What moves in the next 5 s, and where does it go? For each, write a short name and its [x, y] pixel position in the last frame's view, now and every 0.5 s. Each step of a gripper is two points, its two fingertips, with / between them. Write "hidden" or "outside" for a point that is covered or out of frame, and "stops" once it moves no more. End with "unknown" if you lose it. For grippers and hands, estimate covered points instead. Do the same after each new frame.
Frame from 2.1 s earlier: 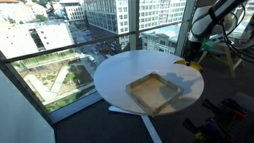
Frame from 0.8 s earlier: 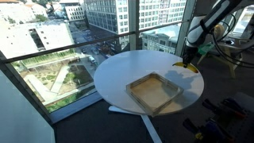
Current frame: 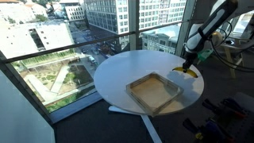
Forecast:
yellow banana: [186, 71] [187, 74] [188, 78] [188, 79] [188, 81] stops
gripper: [187, 70]/[185, 72] [188, 74]/[186, 76] [189, 77]/[187, 79] [189, 78]/[187, 80] [190, 77]/[186, 80] [190, 76]/[185, 80] [188, 75]/[183, 79] [188, 72]/[184, 77] [190, 70]/[185, 74] [191, 67]/[186, 71] [193, 65]/[188, 69]

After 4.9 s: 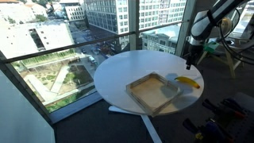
gripper: [193, 65]/[188, 69] [194, 63]/[189, 67] [195, 61]/[190, 65] [196, 60]/[191, 64] [196, 59]/[190, 63] [194, 58]/[187, 62] [190, 58]/[183, 63] [188, 57]/[181, 62] [185, 56]/[179, 61] [183, 55]/[177, 60] [180, 55]/[174, 61]

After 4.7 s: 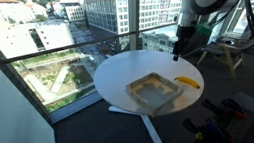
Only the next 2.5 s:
gripper: [182, 55]/[175, 60] [179, 55]/[173, 61] [177, 56]/[171, 62] stops

